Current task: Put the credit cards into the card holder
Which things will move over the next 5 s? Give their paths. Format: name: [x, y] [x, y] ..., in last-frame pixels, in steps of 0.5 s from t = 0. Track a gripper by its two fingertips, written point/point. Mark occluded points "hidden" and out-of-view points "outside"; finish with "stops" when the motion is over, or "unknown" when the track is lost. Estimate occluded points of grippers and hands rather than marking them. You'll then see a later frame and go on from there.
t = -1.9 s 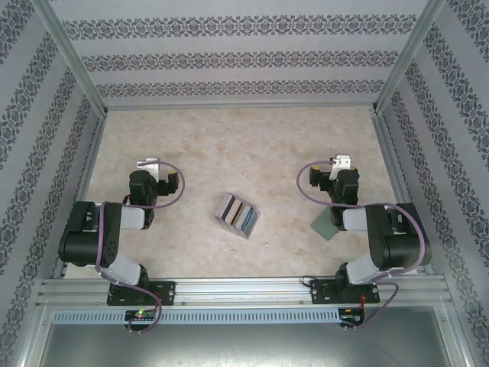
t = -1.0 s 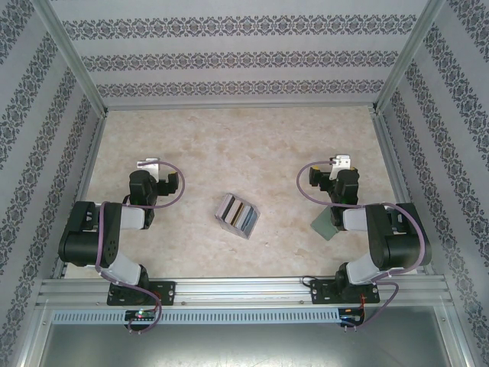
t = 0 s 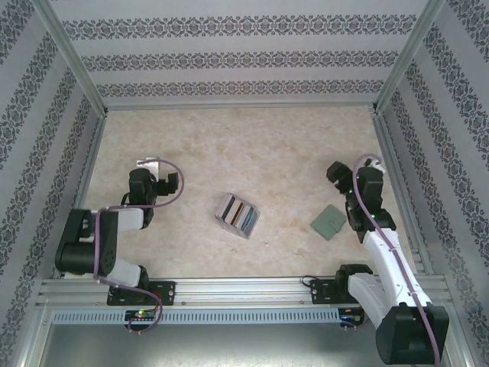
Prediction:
clear card rack with cards: [238, 216] [238, 216] [238, 216] [235, 197] [233, 189] [235, 167] stops
green card holder wallet: [329, 222] hidden [329, 222] [329, 222] [329, 222] [329, 222] [329, 222] [327, 224] [296, 211] [285, 209] [283, 209]
blue credit card: [248, 219] hidden hidden hidden hidden hidden [239, 161] stops
robot's left gripper: [146, 172]/[172, 173] [155, 161]/[177, 151] [188, 199]/[206, 189] [188, 195]/[207, 187] [178, 189]/[200, 184] [174, 189]/[196, 183] [175, 189]/[196, 183] [180, 189]/[200, 183] [186, 191]/[203, 184] [213, 208]/[231, 205] [229, 207]/[247, 205]
robot's right gripper: [336, 166]/[354, 180] [251, 219]/[272, 223] [242, 247]/[262, 234] [253, 203]/[277, 198] [240, 219]/[262, 206] [229, 182]/[255, 181] [265, 189]/[291, 193] [326, 212]/[347, 230] [275, 213]/[297, 221] [297, 197]/[317, 211] [289, 201]/[304, 210]

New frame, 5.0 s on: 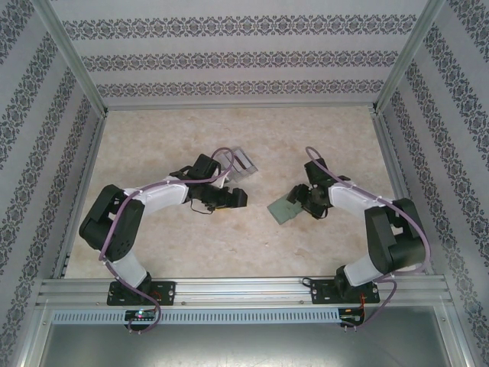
green card holder wallet: [285, 209] [262, 207] [246, 206] [246, 203] [246, 201] [245, 201] [247, 203] [252, 207] [249, 207] stops
robot's left gripper: [229, 207]/[247, 205] [228, 209]/[244, 207] [229, 209]/[240, 208] [237, 208]/[237, 208] [238, 203]/[238, 203] [239, 202]/[239, 202] [233, 208]/[242, 204] [233, 208]/[246, 204] [236, 208]/[248, 203] [236, 207]/[240, 206] [235, 209]/[236, 209]
robot's right gripper: [290, 201]/[305, 211] [257, 193]/[267, 198] [250, 198]/[260, 203] [245, 197]/[254, 201] [247, 198]/[259, 201] [251, 203]/[253, 203] [265, 206]/[265, 206] [262, 200]/[263, 200] [258, 201]/[259, 201] [257, 201]/[258, 201] [262, 213]/[270, 214]

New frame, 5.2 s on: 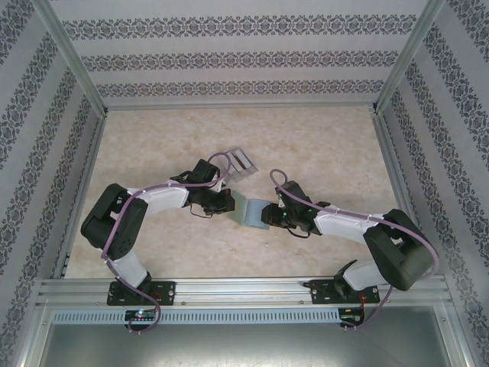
robot's right gripper: [263, 217]/[270, 218] [254, 217]/[264, 219] [260, 220]/[270, 222] [258, 217]/[265, 218] [265, 213]/[272, 215] [261, 215]/[267, 217] [259, 215]/[264, 216] [254, 215]/[261, 217] [247, 213]/[255, 216] [243, 211]/[251, 213] [238, 209]/[246, 212]

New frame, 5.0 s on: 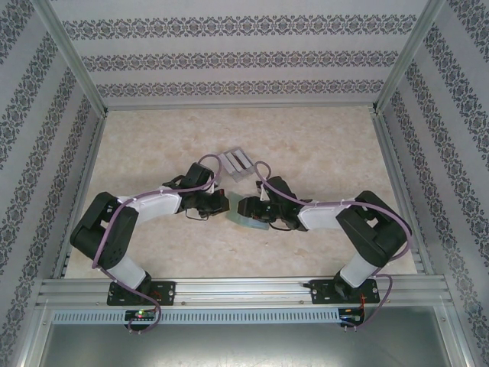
clear card rack with cards: [238, 164] [238, 164] [238, 164] [238, 164] [238, 164] [238, 164] [238, 164] [238, 164] [238, 164] [244, 162] [248, 160]
green card holder wallet: [248, 211] [248, 213] [248, 214] [249, 214] [249, 213] [249, 213] [253, 219] stops
robot's left gripper: [229, 209]/[229, 209] [224, 217]/[231, 214] [214, 210]/[223, 204] [195, 200]/[205, 193] [200, 192]/[210, 187] [226, 211]/[233, 210] [233, 227]/[240, 225] [202, 207]/[212, 202] [173, 198]/[183, 190] [165, 212]/[177, 207] [166, 210]/[178, 206]
robot's right gripper: [237, 209]/[246, 212] [228, 207]/[237, 210] [220, 199]/[229, 202] [228, 184]/[237, 189] [261, 201]/[273, 206] [267, 184]/[281, 187] [263, 178]/[276, 181] [230, 162]/[246, 159] [225, 163]/[242, 155] [236, 162]/[252, 152] [244, 153]/[252, 146]

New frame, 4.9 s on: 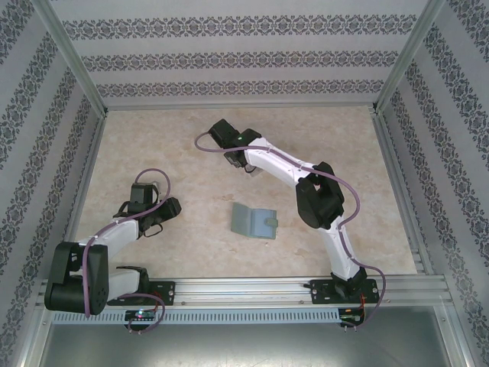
clear card rack with cards: [248, 160] [249, 160] [251, 159] [253, 157] [255, 156] [256, 156] hidden hidden hidden [261, 154] [261, 154]
blue credit card: hidden hidden hidden hidden hidden hidden hidden hidden [243, 165] [244, 162] [256, 180]
robot's right gripper: [243, 155]/[252, 147] [234, 163]/[248, 151] [239, 162]/[253, 150] [244, 158]/[256, 147] [248, 156]/[258, 145] [248, 154]/[257, 145] [250, 154]/[258, 146] [249, 152]/[254, 147] [249, 154]/[249, 153] [243, 149]/[243, 149] [260, 174]/[260, 174]

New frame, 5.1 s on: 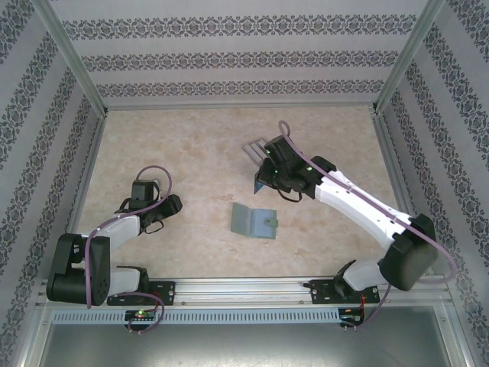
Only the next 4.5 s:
blue credit card: [258, 183] [265, 188] [265, 171] [264, 153] [264, 144] [266, 143] [265, 144] [263, 148] hidden hidden
robot's right gripper: [263, 176]/[263, 176] [271, 184]/[271, 184] [271, 185]/[272, 186] [269, 148]/[269, 148] [262, 136]/[263, 136] [267, 137]/[267, 137] [266, 141]/[266, 141] [264, 144]/[264, 144] [262, 151]/[266, 148] [258, 151]/[262, 149]

